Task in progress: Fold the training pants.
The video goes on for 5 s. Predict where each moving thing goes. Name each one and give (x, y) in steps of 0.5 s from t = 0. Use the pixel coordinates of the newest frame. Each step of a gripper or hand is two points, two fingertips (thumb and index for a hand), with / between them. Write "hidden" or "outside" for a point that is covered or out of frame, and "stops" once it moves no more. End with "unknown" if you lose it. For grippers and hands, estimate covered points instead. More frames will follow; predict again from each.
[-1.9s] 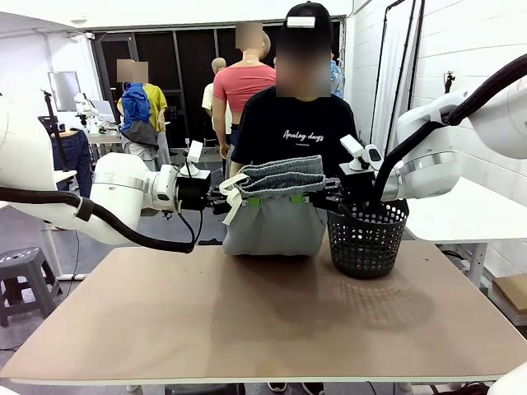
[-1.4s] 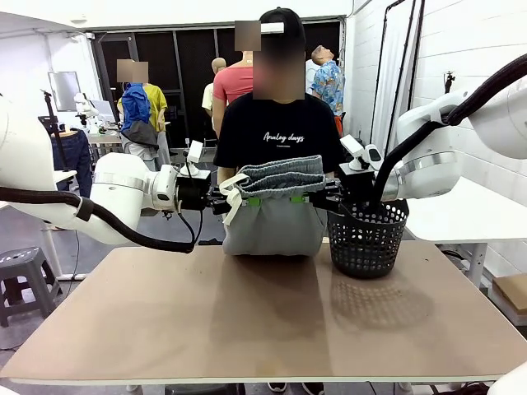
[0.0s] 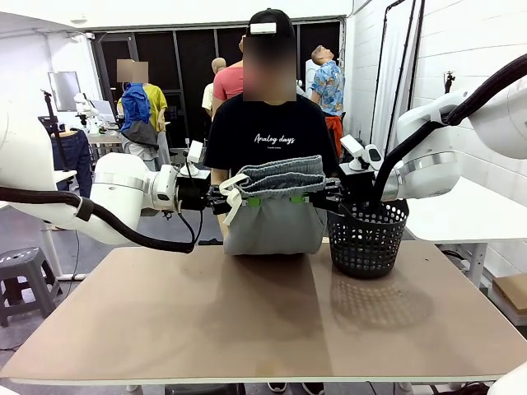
grey training pants: (275, 211) (275, 210) (275, 214) (276, 208) (276, 214) (275, 217) (275, 221) (275, 222) (275, 219) (276, 215) (277, 213)
hand on the left: (236, 239)/(234, 248) (236, 228)/(235, 239) (243, 176)/(240, 188) (246, 146)/(240, 157) (244, 145)/(244, 155) (242, 154)/(243, 163) (241, 163)/(243, 171) (241, 165)/(245, 170) (246, 157)/(251, 158) (253, 152)/(261, 149) (254, 141)/(263, 137)
hand on the right: outside outside outside (298, 139)/(304, 153) (296, 143)/(294, 151) outside outside outside outside (299, 152)/(289, 150) (308, 143)/(299, 142)

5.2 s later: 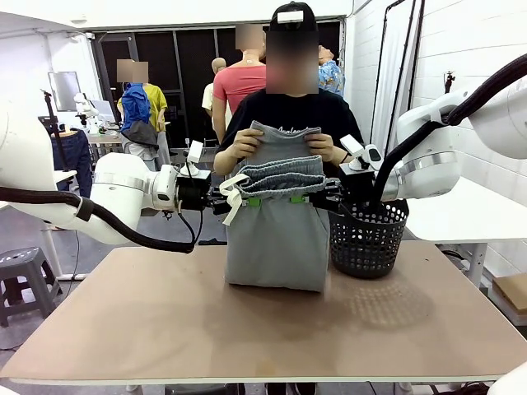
grey training pants: (278, 211) (278, 214) (277, 218) (277, 225) (277, 230) stops
hand on the left: (254, 137)/(263, 132) (245, 137)/(254, 139) (239, 142)/(246, 147) (235, 152)/(242, 159) (232, 161)/(238, 169) (233, 161)/(239, 171) (232, 162)/(238, 171) (232, 160)/(240, 168) (243, 156)/(258, 159) (261, 156)/(282, 156) (279, 165)/(280, 181)
hand on the right: (313, 139)/(305, 137) (314, 141)/(309, 144) (314, 146)/(312, 151) (309, 154)/(312, 161) (304, 163)/(312, 171) (299, 169)/(310, 181) (297, 169)/(310, 176) (288, 168)/(298, 181) (284, 166)/(289, 180) (288, 163)/(285, 175) (292, 153)/(290, 167)

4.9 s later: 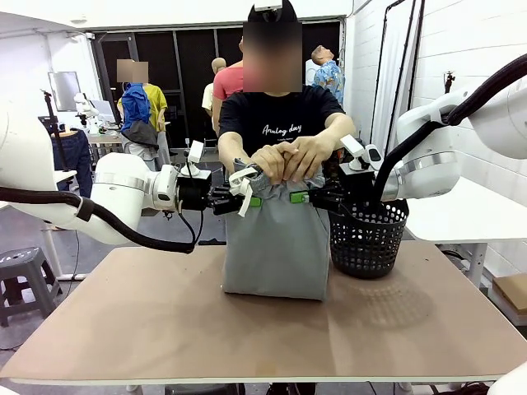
hand on the left: (278, 165)/(279, 182) (282, 164)/(283, 179) (293, 160)/(285, 177) (307, 156)/(285, 177) (310, 156)/(285, 177) (306, 158)/(285, 178) (300, 160)/(286, 177) (298, 158)/(287, 176) stops
hand on the right: (290, 160)/(286, 179) (303, 124)/(306, 122) (310, 102)/(319, 88) outside outside outside outside outside outside outside outside
robot's left gripper: (261, 201)/(261, 200) (261, 201)/(261, 200) (261, 201)/(261, 200) (261, 201)/(261, 200) (261, 201)/(261, 200) (261, 201)/(261, 200) (261, 201)/(261, 200) (260, 204)/(261, 197) (256, 207)/(259, 193) (252, 209)/(257, 191) (247, 207)/(252, 189)
robot's right gripper: (290, 196)/(290, 197) (290, 196)/(290, 197) (290, 196)/(290, 197) (290, 196)/(290, 197) (290, 196)/(290, 197) (290, 196)/(290, 197) (290, 196)/(290, 197) (289, 193)/(293, 202) (291, 189)/(300, 206) (292, 186)/(301, 203) (293, 185)/(302, 202)

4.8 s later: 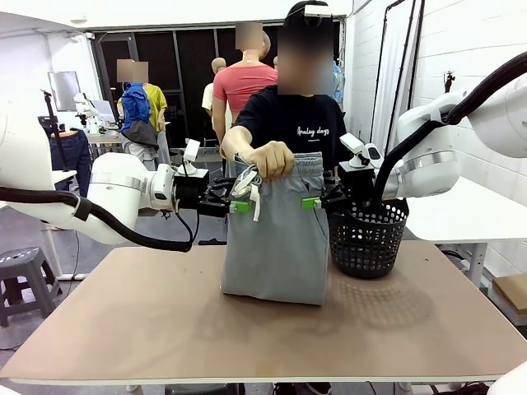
robot's left gripper: (250, 208)/(256, 190) (239, 209)/(244, 192) (239, 202)/(238, 185) (240, 203)/(238, 186) (240, 202)/(236, 184) (243, 204)/(243, 186) (242, 213)/(246, 194) (248, 211)/(252, 194) (259, 207)/(262, 191) (262, 200)/(263, 190) (265, 196)/(265, 192)
robot's right gripper: (292, 186)/(301, 202) (297, 185)/(305, 202) (304, 185)/(309, 202) (308, 182)/(309, 198) (308, 182)/(308, 198) (302, 184)/(305, 200) (297, 191)/(302, 206) (290, 190)/(296, 205) (285, 189)/(291, 204) (281, 190)/(284, 199) (281, 196)/(282, 197)

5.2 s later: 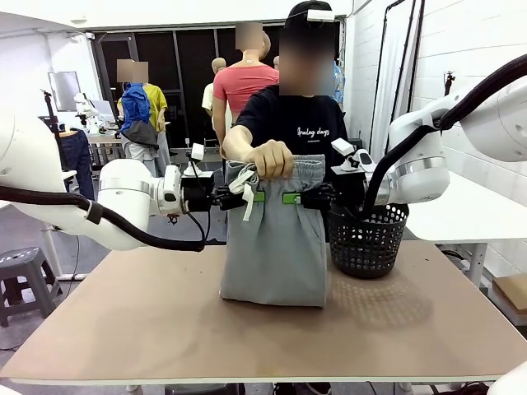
black perforated basket: (366, 235) (366, 235) (366, 235) (366, 235) (366, 235) (366, 235) (366, 235) (366, 235) (366, 233) (362, 224) (359, 214)
hand on the left: (297, 158)/(287, 176) (303, 155)/(290, 173) (308, 144)/(296, 152) (311, 133)/(307, 152) outside outside outside outside outside outside (322, 208)/(331, 221)

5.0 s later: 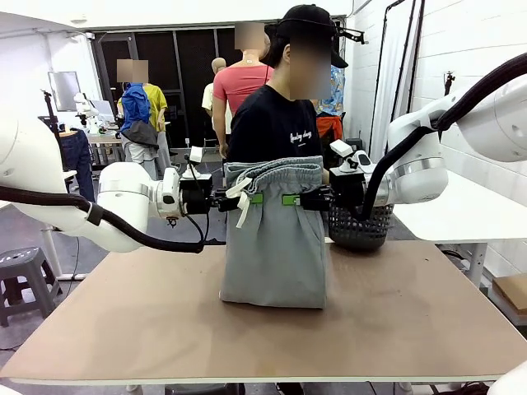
grey training pants: (274, 234) (275, 224) (273, 216) (268, 204) (263, 186) (263, 181) (265, 203) (264, 221) (263, 243) (261, 251) (260, 260)
black perforated basket: (359, 214) (383, 190) (414, 183) (423, 185) stops
hand on the left: (322, 208)/(331, 221) (374, 186)/(387, 192) (409, 165)/(428, 173) (417, 168)/(436, 176) (398, 197)/(410, 203) (365, 235)/(367, 243) (361, 237)/(362, 247) outside outside outside outside
hand on the right: outside outside outside outside (392, 146)/(404, 156) outside (361, 177)/(361, 186) (357, 216)/(356, 224) (352, 233)/(354, 241) outside outside
robot's left gripper: (263, 197)/(263, 196) (261, 184)/(261, 183) (259, 166)/(259, 166) (255, 146)/(255, 146) (257, 122)/(256, 121) (256, 126)/(255, 125) (259, 148)/(258, 147) (253, 176)/(253, 176) (251, 211)/(251, 211) (249, 222)/(249, 222) (249, 228)/(249, 228)
robot's right gripper: (281, 199)/(282, 200) (279, 182)/(280, 183) (277, 163)/(278, 164) (271, 146)/(271, 147) (267, 126)/(268, 127) (266, 131)/(266, 132) (269, 153)/(270, 154) (271, 178)/(272, 178) (271, 214)/(272, 214) (269, 225)/(270, 225) (270, 229)/(270, 229)

